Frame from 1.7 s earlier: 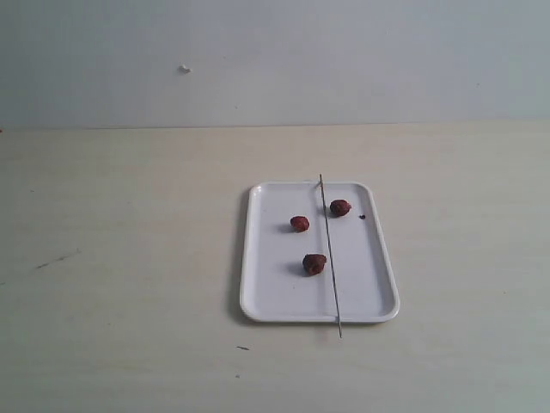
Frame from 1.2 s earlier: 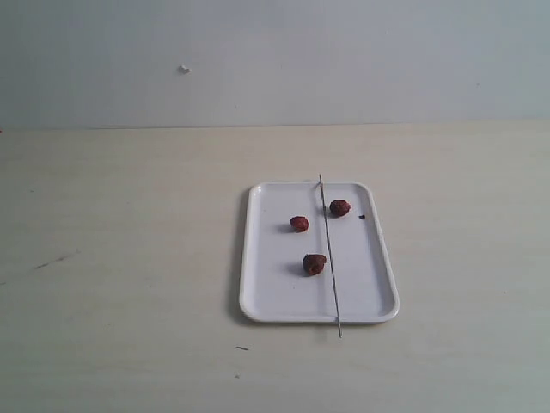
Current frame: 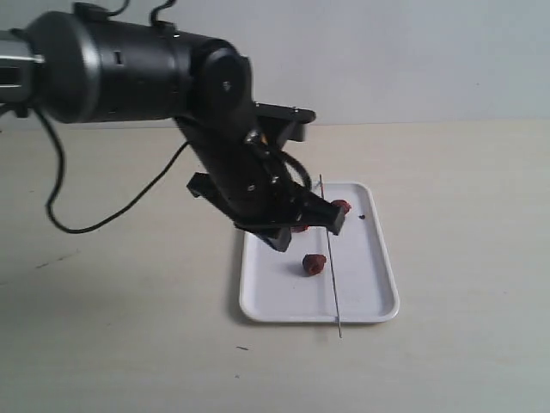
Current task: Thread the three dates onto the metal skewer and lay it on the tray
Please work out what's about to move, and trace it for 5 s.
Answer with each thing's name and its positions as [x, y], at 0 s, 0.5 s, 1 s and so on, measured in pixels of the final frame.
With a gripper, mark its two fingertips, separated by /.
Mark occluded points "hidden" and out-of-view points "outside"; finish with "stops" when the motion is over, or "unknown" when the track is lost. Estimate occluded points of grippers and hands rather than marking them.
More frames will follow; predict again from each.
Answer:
thin metal skewer: [330, 256] [330, 256] [330, 256] [330, 256] [331, 256] [336, 256] [332, 244] [319, 216] [282, 189] [229, 194] [205, 216]
dark red date: [340, 207] hidden hidden hidden hidden [357, 209] [350, 207] [343, 204] stops
robot's left gripper: [287, 246]/[288, 246] [326, 274]/[332, 276] [323, 271]/[359, 277] [325, 294]/[361, 299] [325, 298]/[361, 303] [338, 303]/[344, 304] [333, 299]/[339, 300] [323, 240]/[328, 240] [268, 176]/[273, 178] [212, 200]/[214, 201] [182, 225]/[184, 226]

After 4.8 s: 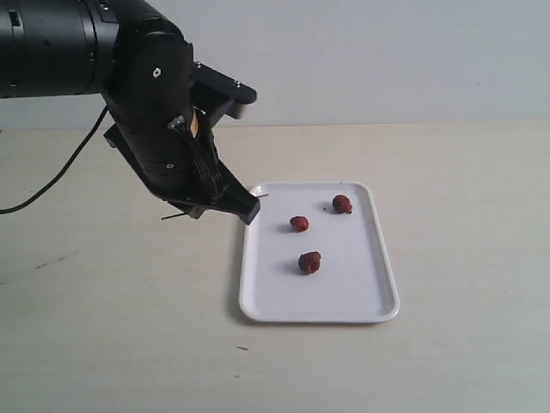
thin metal skewer: [215, 206] [204, 235] [210, 263] [212, 262] [211, 234] [203, 205] [194, 185] [212, 181] [210, 197] [201, 210] [196, 216]
robot's left gripper: [198, 212]/[200, 213] [189, 241]/[191, 242] [185, 293]/[187, 295] [178, 296]/[180, 297] [151, 233]/[153, 234] [162, 222]/[163, 224] [155, 196]/[156, 198] [165, 210]/[166, 212] [161, 217]/[162, 219] [151, 228]/[152, 230] [145, 231]/[146, 233]
robot's right gripper: outside outside outside outside outside outside outside outside [431, 123]/[433, 119] [382, 140]/[382, 137] [368, 182]/[368, 182]

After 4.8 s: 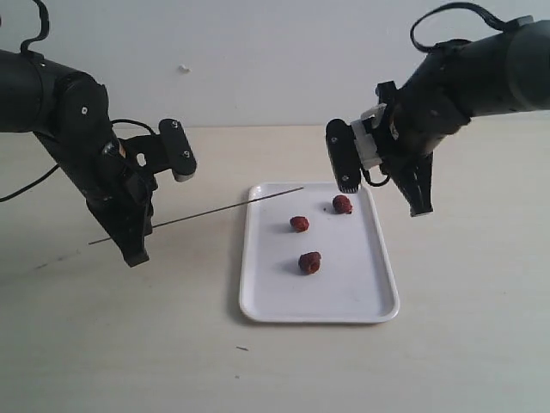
dark red date: [342, 204] [342, 204] [342, 204] [342, 204] [342, 204] [339, 200] [338, 196] [337, 195] [335, 194] [332, 188] [316, 189]
robot's right gripper: [387, 170]/[387, 170] [344, 179]/[343, 179] [343, 205]/[334, 178] [349, 206]/[342, 177] [345, 220]/[337, 193] [346, 215]/[340, 196] [347, 216]/[339, 192] [347, 218]/[338, 194] [348, 220]/[333, 189] [343, 210]/[327, 179] [317, 208]/[310, 175]

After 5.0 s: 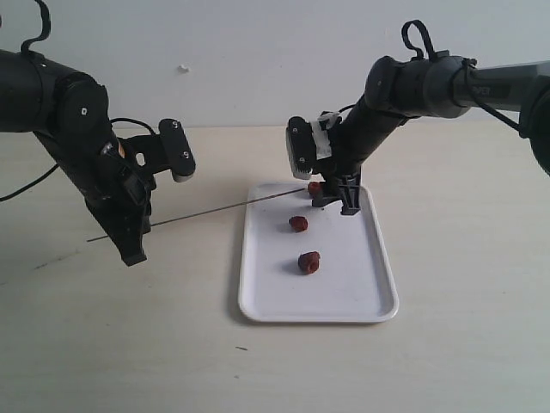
thin metal skewer: [196, 215] [197, 213] [196, 211] [185, 206] [177, 202] [178, 200] [181, 197] [183, 173] [188, 145] [209, 143] [220, 142]
dark red date: [316, 189] hidden hidden hidden hidden hidden hidden hidden hidden [327, 98] [329, 95]
robot's left gripper: [144, 230]/[145, 232] [146, 228]/[147, 229] [146, 228]/[147, 229] [131, 221]/[132, 222] [131, 221]/[131, 222] [131, 220]/[132, 221] [134, 216]/[135, 218] [151, 198]/[152, 200] [149, 176]/[150, 178] [163, 173]/[164, 175] [166, 172]/[167, 174]
robot's right gripper: [317, 208]/[310, 175] [317, 207]/[315, 176] [309, 194]/[319, 168] [306, 202]/[319, 179] [311, 202]/[321, 184] [312, 197]/[320, 184] [312, 194]/[320, 185] [314, 147]/[325, 144] [327, 89]/[336, 95] [319, 82]/[327, 89] [316, 84]/[323, 92]

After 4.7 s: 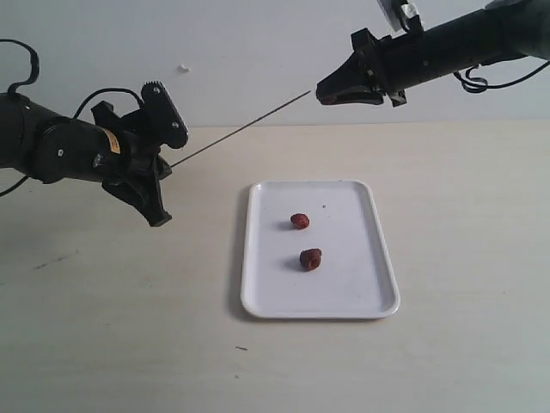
thin metal skewer: [217, 142] [222, 142] [228, 142] [228, 143] [228, 143] [229, 143] [229, 142] [229, 140] [226, 136] stops
dark red date: [327, 98] [330, 92] [332, 87] [334, 88] [334, 91] [333, 93] [334, 94] [326, 95] [302, 96] [291, 98] [280, 100]
robot's left gripper: [166, 173]/[167, 174] [166, 172]/[167, 174] [177, 172]/[178, 174] [177, 172]/[178, 174] [177, 172]/[178, 174] [177, 172]/[178, 174] [178, 171]/[178, 173] [178, 169]/[179, 171] [179, 167]/[180, 169] [181, 164]/[182, 166] [185, 164]/[186, 165]
robot's right gripper: [318, 91]/[325, 98] [320, 79]/[327, 87] [320, 78]/[328, 85] [323, 77]/[331, 84] [323, 84]/[331, 90] [321, 86]/[329, 93] [324, 86]/[331, 93] [324, 87]/[331, 94] [290, 93]/[298, 100] [264, 99]/[272, 105] [252, 92]/[275, 109]

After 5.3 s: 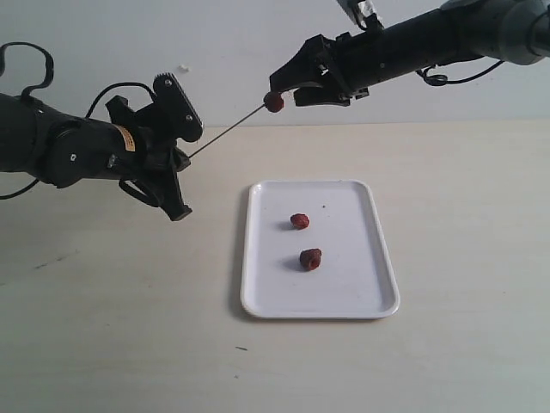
thin metal skewer: [228, 131] [207, 125] [177, 120] [143, 116] [146, 116] [147, 116] [147, 116] [147, 116] [147, 116] [181, 133] [215, 151]
dark red date: [273, 102] [248, 95] [212, 87] [172, 78] [175, 77] [175, 77] [175, 77] [175, 77] [175, 77] [213, 95] [251, 114]
small dark red date: [299, 221] [299, 221] [299, 221] [299, 221] [299, 221] [299, 221] [299, 221] [298, 222] [297, 223] [315, 177] [333, 131]
robot's left gripper: [185, 164]/[186, 165] [168, 168]/[169, 170] [130, 168]/[131, 169] [118, 162]/[119, 163] [120, 163]/[122, 164] [121, 163]/[123, 164] [121, 163]/[123, 164] [121, 164]/[123, 164] [121, 164]/[123, 164] [123, 167]/[124, 168] [182, 194]/[183, 195]
robot's right gripper: [271, 83]/[294, 99] [313, 58]/[339, 65] [300, 141]/[322, 126] [281, 227]/[320, 212] [274, 215]/[312, 204] [275, 213]/[313, 205] [277, 230]/[314, 223] [281, 229]/[308, 224] [283, 228]/[302, 225] [299, 195]/[316, 194] [325, 124]/[340, 129]

